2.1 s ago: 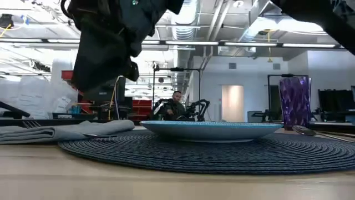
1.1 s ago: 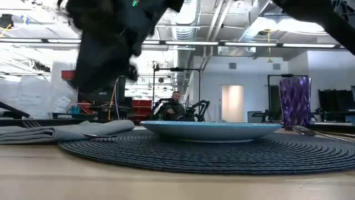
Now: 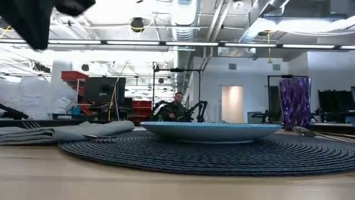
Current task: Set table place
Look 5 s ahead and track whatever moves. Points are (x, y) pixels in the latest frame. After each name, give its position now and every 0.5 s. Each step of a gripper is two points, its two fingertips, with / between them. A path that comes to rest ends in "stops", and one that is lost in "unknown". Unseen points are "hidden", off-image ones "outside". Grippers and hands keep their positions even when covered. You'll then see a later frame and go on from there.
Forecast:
silver fork: (68, 131) (68, 131) (68, 131) (68, 131) (68, 131) (68, 131) (70, 132) (72, 132) (71, 132) (71, 132) (75, 131)
left gripper: (40, 50)/(45, 47) (48, 72)/(58, 71) (55, 95)/(70, 96) (57, 118)/(72, 119) (54, 133)/(62, 131) (59, 133)/(67, 131) (62, 133)/(70, 131) (64, 131)/(72, 130) (61, 123)/(70, 122) (55, 123)/(63, 122) (47, 130)/(55, 129)

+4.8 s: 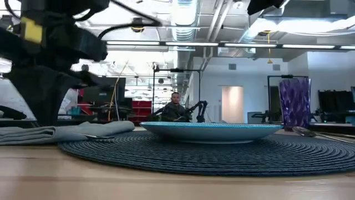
silver fork: (71, 132) (80, 131) (86, 130) (91, 130) (99, 128) (100, 128) stops
folded gray cloth napkin: (62, 133) (67, 131) (70, 131) (71, 131) (73, 131) stops
blue-rimmed plate: (211, 131) (211, 131) (211, 131) (211, 131) (211, 131) (211, 131) (211, 131) (214, 131) (217, 132) stops
round dark woven placemat: (214, 152) (214, 152) (214, 152) (214, 152) (214, 152) (214, 152) (214, 152) (217, 152) (220, 152) stops
left gripper: (45, 130)/(53, 129) (50, 131)/(58, 130) (67, 130)/(72, 129) (77, 129)/(82, 128) (101, 125)/(105, 124) (113, 117)/(118, 116) (105, 122)/(109, 121) (104, 129)/(110, 128) (98, 132)/(103, 131) (83, 127)/(88, 126) (86, 125)/(91, 123)
right gripper: (250, 16)/(247, 12) (250, 16)/(247, 12) (250, 16)/(247, 12) (250, 17)/(247, 13) (249, 23)/(246, 19) (250, 23)/(247, 19) (250, 23)/(247, 19) (250, 23)/(247, 19) (251, 21)/(248, 17) stops

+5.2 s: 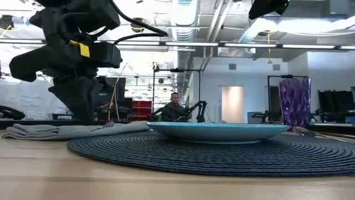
silver fork: (101, 127) (98, 127) (92, 127) (84, 127) (84, 127) (86, 128) (88, 128) (89, 127) (91, 127) (92, 127) (95, 127)
folded gray cloth napkin: (75, 131) (71, 131) (69, 131) (67, 130) (67, 130) (67, 132) stops
left gripper: (88, 124)/(93, 122) (68, 132)/(74, 131) (64, 119)/(70, 118) (56, 128)/(62, 127) (29, 123)/(35, 121) (44, 130)/(51, 128) (46, 132)/(53, 130) (40, 130)/(46, 128) (33, 128)/(39, 127) (39, 131)/(45, 129) (55, 126)/(62, 124)

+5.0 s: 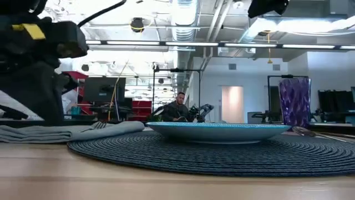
silver fork: (95, 127) (95, 127) (95, 127) (95, 127) (95, 127) (95, 128) (95, 128) (102, 128) stops
left gripper: (55, 126)/(62, 124) (50, 129)/(58, 127) (46, 131)/(53, 129) (47, 127)/(54, 125) (47, 126)/(54, 125) (45, 134)/(53, 132) (62, 132)/(69, 131) (78, 124)/(83, 122) (84, 120)/(89, 119) (86, 126)/(91, 124) (87, 130)/(93, 128)

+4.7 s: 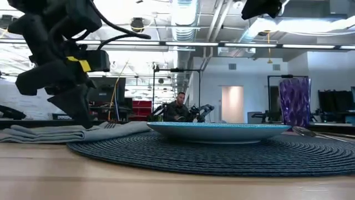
left gripper: (87, 129)/(92, 127) (87, 130)/(93, 128) (90, 131)/(96, 129) (92, 131)/(98, 129) (93, 130)/(99, 128) (94, 130)/(99, 127) (86, 129)/(91, 127) (75, 129)/(81, 126) (67, 129)/(72, 127) (64, 132)/(70, 130) (67, 123)/(74, 122)
right gripper: (244, 20)/(241, 16) (244, 20)/(241, 16) (244, 20)/(242, 16) (245, 21)/(242, 17) (245, 21)/(242, 17) (245, 22)/(243, 18) (246, 22)/(243, 18) (247, 22)/(244, 18) (248, 22)/(245, 18) (248, 23)/(246, 19) (253, 31)/(250, 27)

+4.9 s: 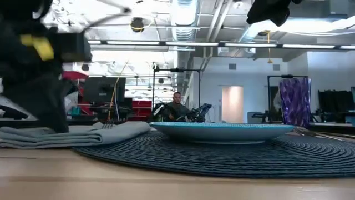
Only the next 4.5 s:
silver spoon: (319, 134) (319, 134) (319, 134) (319, 134) (319, 134) (319, 134) (315, 134) (303, 134) (295, 133) (293, 133)
left gripper: (62, 134)/(69, 132) (88, 82)/(94, 79) (115, 30)/(118, 27) (122, 22)/(125, 18) stops
right gripper: (249, 24)/(246, 21) (268, 58)/(264, 54) (286, 92)/(282, 88) (309, 114)/(304, 110) (319, 130)/(313, 127) (321, 134)/(314, 131) (323, 138)/(316, 135) (319, 137)/(312, 134) (287, 108)/(281, 103) (246, 87)/(240, 79)

